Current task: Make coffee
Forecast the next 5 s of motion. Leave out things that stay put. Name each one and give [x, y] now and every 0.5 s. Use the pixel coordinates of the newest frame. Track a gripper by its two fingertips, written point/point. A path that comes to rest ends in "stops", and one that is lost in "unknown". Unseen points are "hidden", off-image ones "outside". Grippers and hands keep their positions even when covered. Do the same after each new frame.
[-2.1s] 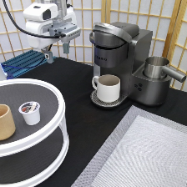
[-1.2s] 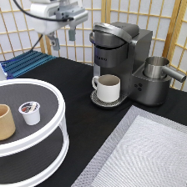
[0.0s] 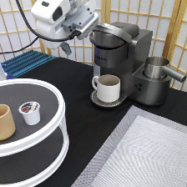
grey coffee machine lid with silver handle: [114, 34] [114, 33] [114, 29] [115, 26] [115, 24] [116, 23] [116, 21] stops
robot gripper: [69, 54]/[87, 42] [75, 52]/[94, 37] [82, 40]/[100, 25] [89, 29]/[107, 15] [91, 23]/[111, 13] [90, 14]/[111, 9] [90, 6]/[111, 4] [85, 2]/[107, 0] [74, 11]/[99, 5] [56, 27]/[86, 20] [39, 41]/[73, 36]

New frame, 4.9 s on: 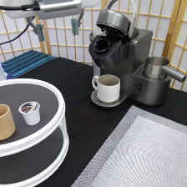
robot gripper: [42, 41]/[76, 34] [28, 43]/[64, 43] [28, 43]/[56, 52] [25, 52]/[50, 65] [20, 67]/[47, 79] [16, 82]/[43, 94] [17, 94]/[44, 103] [19, 104]/[46, 112] [18, 108]/[44, 115] [19, 109]/[42, 115] [20, 110]/[39, 115]

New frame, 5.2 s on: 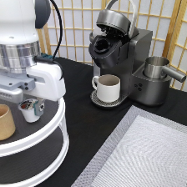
white coffee pod: [30, 110] [48, 79] [62, 45] [73, 28] [81, 25] [89, 25] [94, 32] [96, 38] [98, 40] [100, 43] [102, 46]
robot gripper: [21, 110]/[38, 115] [38, 79]/[56, 82] [53, 46]/[70, 46] [64, 30]/[80, 30] [73, 26]/[88, 26] [81, 26]/[95, 26] [87, 32]/[100, 34] [89, 38]/[102, 41] [92, 40]/[104, 43] [94, 43]/[106, 46] [95, 45]/[108, 49]

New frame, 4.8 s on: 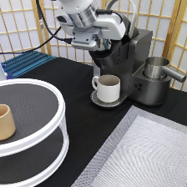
white coffee pod: [102, 46] [102, 45] [102, 45] [102, 45] [102, 45] [102, 45] [102, 45] [104, 45] [108, 46] hidden hidden
grey coffee machine lid with silver handle: [117, 20] [117, 20] [117, 20] [117, 20] [117, 20] [116, 21] [116, 21] [116, 23] [115, 29] [114, 32] [114, 33]
robot gripper: [95, 46]/[107, 49] [94, 44]/[110, 49] [90, 43]/[110, 49] [85, 39]/[106, 44] [82, 26]/[103, 29] [89, 18]/[111, 19] [96, 10]/[118, 9] [98, 11]/[120, 10] [93, 24]/[114, 27] [88, 31]/[108, 38] [85, 22]/[104, 30]

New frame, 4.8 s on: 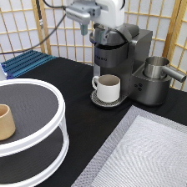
robot gripper: [84, 35]/[103, 44] [85, 3]/[105, 9] [91, 6]/[111, 11] [91, 20]/[112, 26] [90, 41]/[110, 50] [87, 57]/[106, 68] [86, 53]/[106, 64] [87, 34]/[111, 42] [89, 20]/[116, 24] [92, 20]/[118, 17] [97, 24]/[115, 17]

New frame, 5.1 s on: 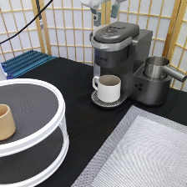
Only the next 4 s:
robot gripper: [98, 25]/[114, 17] [99, 31]/[113, 22] [101, 37]/[113, 26] [100, 39]/[111, 29] [101, 41]/[112, 31] [102, 38]/[113, 28] [98, 30]/[111, 19] [89, 42]/[106, 32] [80, 55]/[101, 44]

